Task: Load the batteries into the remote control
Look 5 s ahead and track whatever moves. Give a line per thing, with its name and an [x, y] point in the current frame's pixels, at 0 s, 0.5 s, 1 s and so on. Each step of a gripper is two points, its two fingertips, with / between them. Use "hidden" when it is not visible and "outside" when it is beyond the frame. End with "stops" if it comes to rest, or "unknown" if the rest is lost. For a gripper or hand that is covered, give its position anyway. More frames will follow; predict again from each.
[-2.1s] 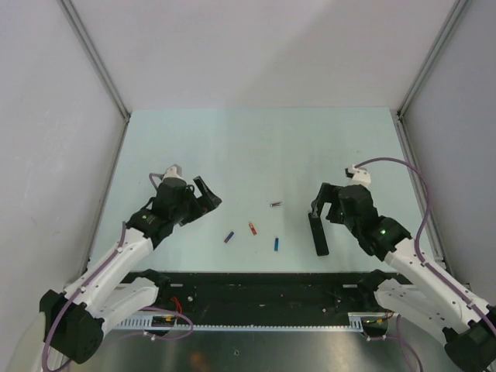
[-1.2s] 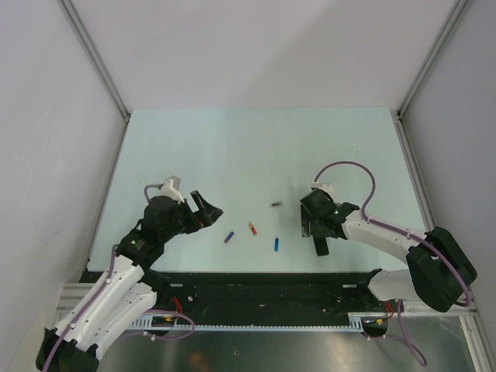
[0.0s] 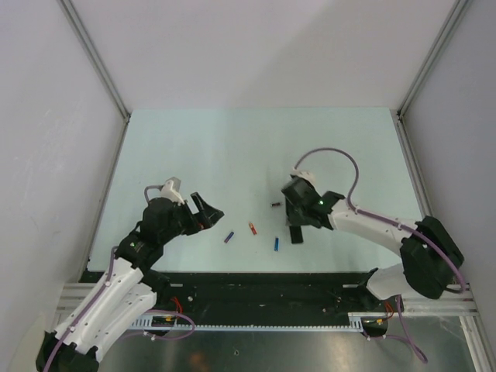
black remote control: [294, 221] [260, 197] [255, 199] [256, 201] [256, 201] [255, 201] [253, 201] [252, 199] [250, 188] stops
black battery cover: [296, 235] [262, 210] [258, 211] [259, 212] [259, 212] [259, 212] [258, 212] [255, 212] [252, 206] stops
robot's left gripper: [202, 219]/[221, 213] [201, 217]/[220, 211] [201, 218]/[220, 212] [213, 216]/[236, 211] [241, 191]/[266, 187] [245, 198]/[265, 194] [244, 197]/[257, 195] [246, 197]/[256, 195] [244, 181]/[251, 181] [248, 173]/[251, 174] [253, 173]/[254, 174]
robot's right gripper: [289, 220]/[299, 219] [253, 195]/[263, 195] [249, 199]/[264, 197] [268, 189]/[294, 189] [300, 201]/[327, 203] [303, 204]/[330, 206] [303, 204]/[330, 206] [301, 205]/[328, 207] [280, 204]/[297, 204] [263, 204]/[267, 199] [256, 207]/[258, 202]

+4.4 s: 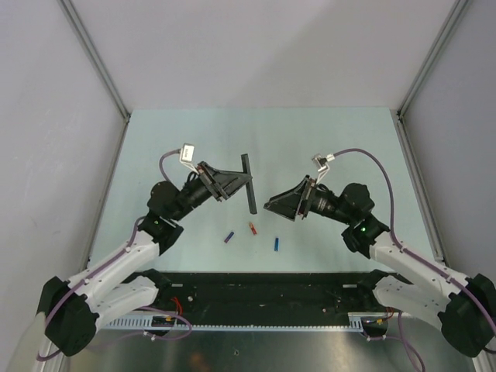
black remote control: [249, 184] [251, 185] [252, 186] [254, 188] [261, 194] [269, 197] [270, 199] [268, 201] [264, 195] [241, 194] [238, 193]
black battery cover: [252, 203] [253, 204] [255, 206] [257, 208] hidden hidden hidden hidden [267, 212] [250, 208] [248, 207]
robot's left gripper: [247, 174]/[250, 175] [253, 173]/[254, 174] [253, 174]/[254, 175] [252, 175]/[254, 177] [247, 176]/[254, 177] [260, 187]/[277, 189] [260, 191]/[271, 191] [267, 192]/[274, 193] [268, 188]/[269, 188] [242, 179]/[243, 179] [236, 180]/[237, 180]
robot's right gripper: [265, 204]/[270, 199] [259, 206]/[261, 200] [251, 207]/[253, 204] [250, 209]/[252, 207] [265, 206]/[273, 203] [272, 219]/[281, 215] [268, 219]/[278, 215] [268, 220]/[278, 215] [262, 221]/[285, 212] [269, 204]/[288, 205] [253, 200]/[261, 206]

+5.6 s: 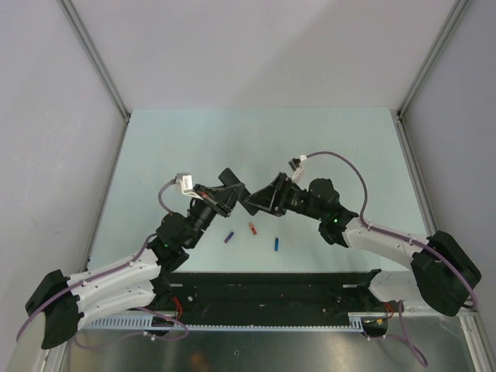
black remote control: [239, 191] [236, 190] [235, 190] [237, 191] [245, 196] [250, 200] [251, 200] [251, 200] [251, 199] [247, 203] [239, 219]
black battery cover: [250, 206] [247, 204] [246, 204] [248, 206] [253, 212] [257, 217] hidden hidden hidden hidden hidden
robot's left gripper: [241, 183]/[242, 183] [239, 181]/[240, 182] [237, 180]/[238, 180] [239, 182]/[240, 182] [245, 188]/[246, 187] [254, 192]/[254, 192] [254, 192]/[255, 192] [255, 192]/[255, 191] [254, 191]/[254, 190] [250, 189]/[251, 188] [241, 209]/[241, 209]
robot's right gripper: [245, 199]/[250, 203] [244, 199]/[249, 204] [244, 200]/[248, 203] [245, 198]/[254, 204] [253, 212]/[275, 206] [254, 223]/[277, 214] [252, 224]/[268, 217] [255, 223]/[265, 218] [258, 225]/[268, 220] [283, 212]/[293, 208] [306, 208]/[316, 207]

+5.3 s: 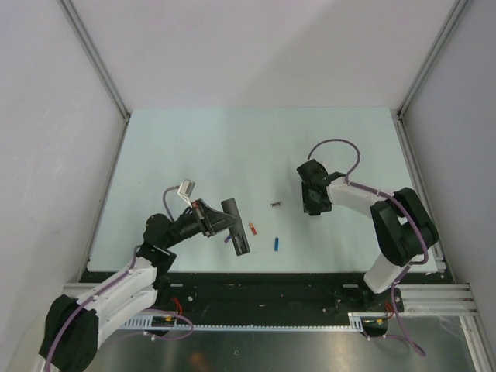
black remote control: [236, 227] [235, 231] [234, 234] stops
robot's left gripper: [240, 217]/[240, 217] [240, 223]/[240, 224] [240, 225]/[240, 225] stops
robot's right gripper: [310, 211]/[319, 210] [308, 206]/[322, 206] [297, 204]/[318, 203] [276, 206]/[297, 204] [264, 204]/[284, 202] [266, 204]/[287, 201] [269, 202]/[289, 204] [278, 204]/[287, 209] [278, 205]/[286, 211] [284, 208]/[289, 212] [286, 209]/[288, 211]

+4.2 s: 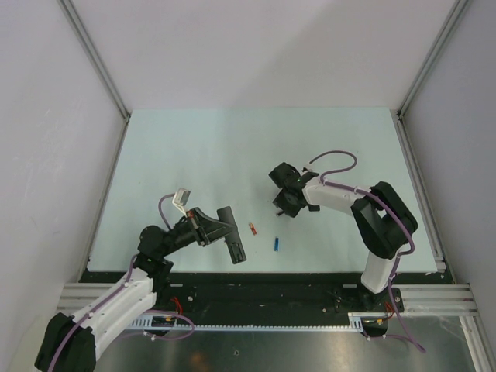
black remote control: [231, 235] [231, 235] [231, 235] [238, 223] [246, 212] [255, 208] stops
robot's left gripper: [236, 225]/[236, 225] [236, 225]/[236, 225] [236, 225]/[236, 225] [238, 224]/[238, 224] [251, 202]/[251, 202] [260, 199]/[260, 199] stops
robot's right gripper: [280, 206]/[287, 212] [284, 208]/[289, 212] [286, 209]/[286, 209] [288, 201]/[288, 201] [287, 204]/[287, 204] [265, 211]/[265, 211] [257, 211]/[257, 211] [257, 211]/[257, 211] [259, 215]/[259, 215] stops

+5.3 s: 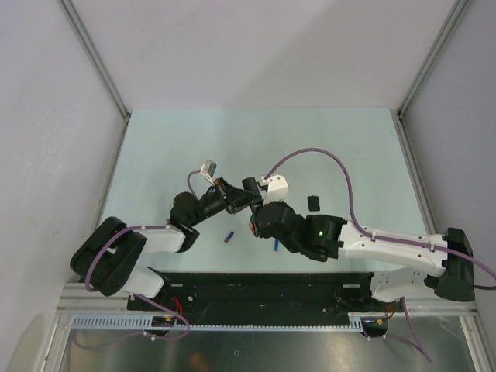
black remote control: [257, 204] [257, 202] [257, 202] [258, 198] [259, 195] stops
robot's left gripper: [261, 195]/[261, 195] [261, 193]/[261, 193] [262, 193]/[262, 192] [263, 185]/[263, 185] stops
robot's right gripper: [252, 218]/[261, 215] [250, 213]/[265, 209] [263, 200]/[285, 197] [267, 205]/[286, 214] [258, 203]/[272, 217] [260, 201]/[272, 217] [260, 200]/[270, 216] [260, 201]/[269, 216] [259, 202]/[267, 215] [258, 204]/[265, 215] [254, 205]/[261, 215]

